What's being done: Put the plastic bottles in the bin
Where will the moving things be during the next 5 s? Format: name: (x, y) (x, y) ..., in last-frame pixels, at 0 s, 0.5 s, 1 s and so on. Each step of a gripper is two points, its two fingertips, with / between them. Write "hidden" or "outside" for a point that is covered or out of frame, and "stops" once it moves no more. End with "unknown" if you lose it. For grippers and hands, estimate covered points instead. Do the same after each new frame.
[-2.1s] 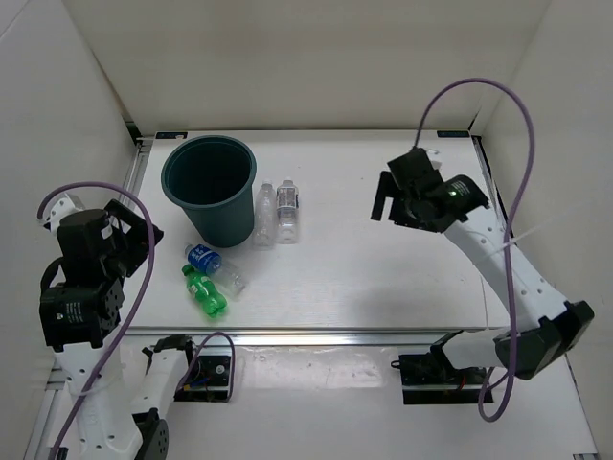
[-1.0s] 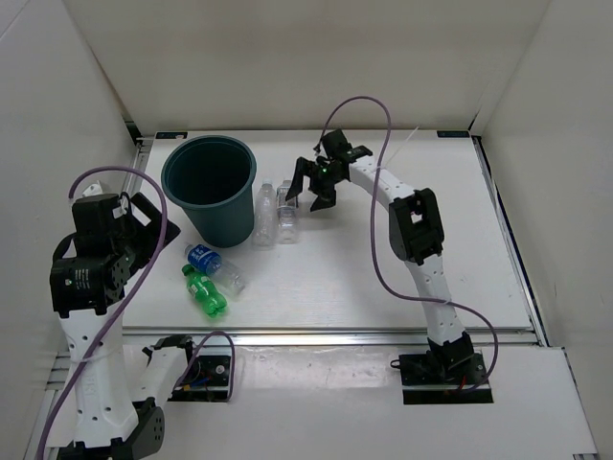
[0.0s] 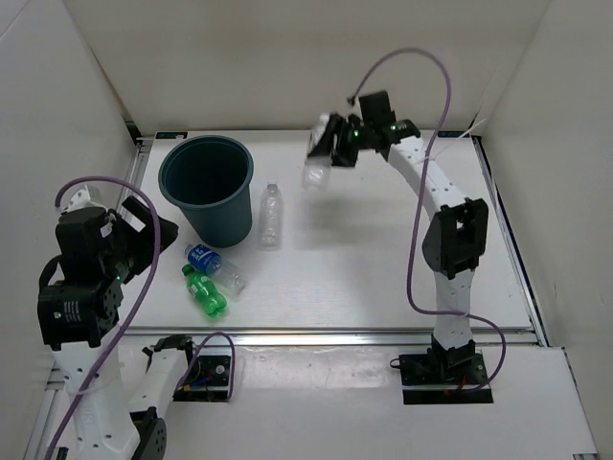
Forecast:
clear bottle with white label: (319, 151) (235, 133) (206, 186) (207, 205) stops
clear unlabelled bottle: (271, 216) (286, 216) (295, 217) (289, 217) (277, 217) (270, 217) (273, 182) (250, 114) (213, 131) (209, 174) (209, 174)
robot's left gripper: (145, 251)/(174, 225) (155, 253)/(184, 228) (143, 258)/(174, 236) (141, 256)/(172, 233) (146, 262)/(175, 238) (146, 262)/(176, 237) (147, 261)/(177, 237) (158, 266)/(185, 240) (162, 271)/(186, 246) (190, 297)/(208, 271) (198, 305)/(215, 278)
robot's right gripper: (308, 156)/(323, 164) (181, 154)/(200, 142) (207, 148)/(234, 137) (297, 144)/(324, 149) (278, 206)/(301, 215) (264, 209)/(278, 219) (275, 216)/(286, 224) (242, 92)/(256, 88) (203, 152)/(229, 138) (249, 101)/(281, 86) (265, 141)/(295, 128)

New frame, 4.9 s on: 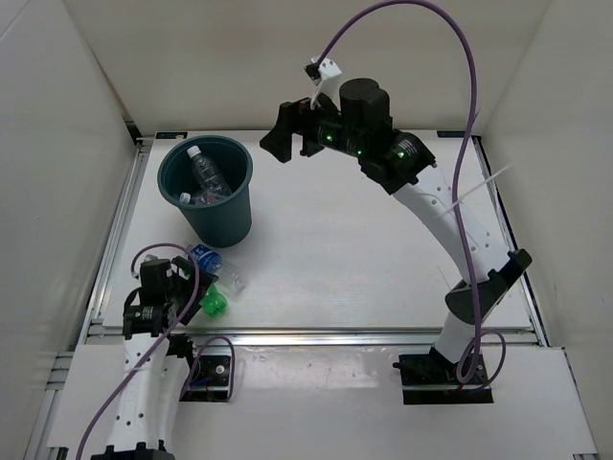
green bottle: (204, 291) (200, 291) (144, 220) (164, 147) (191, 186) stops
clear bottle with blue label: (215, 267) (215, 267) (214, 268) (213, 269) (212, 271) (211, 273) (208, 273) (204, 271) (143, 182) (164, 151) (223, 163)
robot's left gripper: (199, 304)/(215, 278) (200, 307)/(212, 289) (157, 244)/(166, 222) (167, 157)/(183, 137) (143, 196)/(167, 171) (200, 283)/(218, 260) (203, 286)/(220, 261) (204, 284)/(214, 267) (132, 199)/(147, 180) (165, 165)/(193, 145) (119, 239)/(146, 211)
robot's right gripper: (262, 141)/(292, 127) (273, 141)/(303, 129) (284, 146)/(315, 137) (305, 152)/(337, 143) (321, 166)/(353, 158) (319, 175)/(349, 168) (327, 175)/(357, 169) (336, 180)/(365, 176) (330, 183)/(359, 180) (336, 179)/(365, 178) (359, 182)/(388, 190)

